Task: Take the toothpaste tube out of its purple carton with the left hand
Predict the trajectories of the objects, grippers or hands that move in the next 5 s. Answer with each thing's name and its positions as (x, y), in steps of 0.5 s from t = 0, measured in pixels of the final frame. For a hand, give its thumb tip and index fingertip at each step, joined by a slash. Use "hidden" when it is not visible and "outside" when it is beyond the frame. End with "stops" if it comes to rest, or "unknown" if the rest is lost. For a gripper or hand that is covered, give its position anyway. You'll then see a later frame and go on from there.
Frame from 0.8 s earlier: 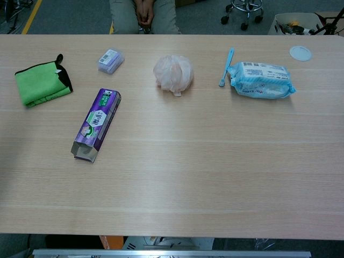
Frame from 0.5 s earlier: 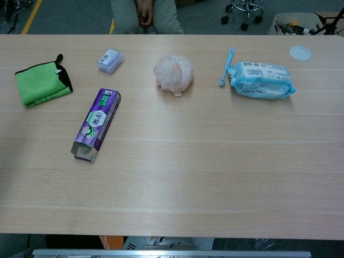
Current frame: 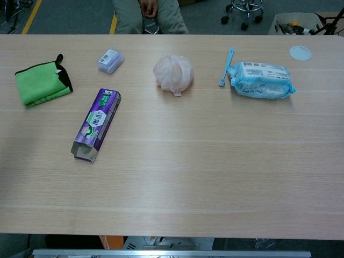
purple toothpaste carton: (97, 125) (97, 125) (97, 125) (97, 125) (97, 125) (103, 125) (110, 115) (111, 113) (111, 113) (107, 110) (101, 104)
left robot hand: outside (17, 118)/(42, 78) (57, 131)/(89, 101) (77, 130)/(113, 109) (75, 129)/(110, 109) (90, 135)/(123, 114) (105, 127)/(137, 104) (90, 113)/(115, 88) (89, 114)/(113, 92) (86, 111)/(105, 93) (81, 105)/(97, 90)

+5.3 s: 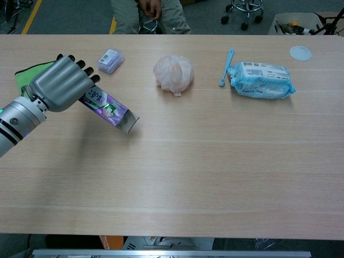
purple toothpaste carton: (98, 100) (102, 92) (99, 89) (82, 82) (78, 79) (74, 76) (68, 68) (78, 64) (85, 72) (105, 108) (122, 128)
purple toothpaste tube with white cap: hidden hidden hidden hidden hidden hidden (98, 92) (127, 101) (154, 114) stops
left robot hand: (80, 100)/(95, 86) (85, 96)/(103, 80) (86, 96)/(107, 82) (72, 89)/(91, 76) (66, 85)/(86, 72) (62, 82)/(82, 68) (59, 77)/(79, 62) (63, 69)/(83, 50) (67, 74)/(89, 53) (84, 109)/(103, 89) (98, 124)/(116, 100)

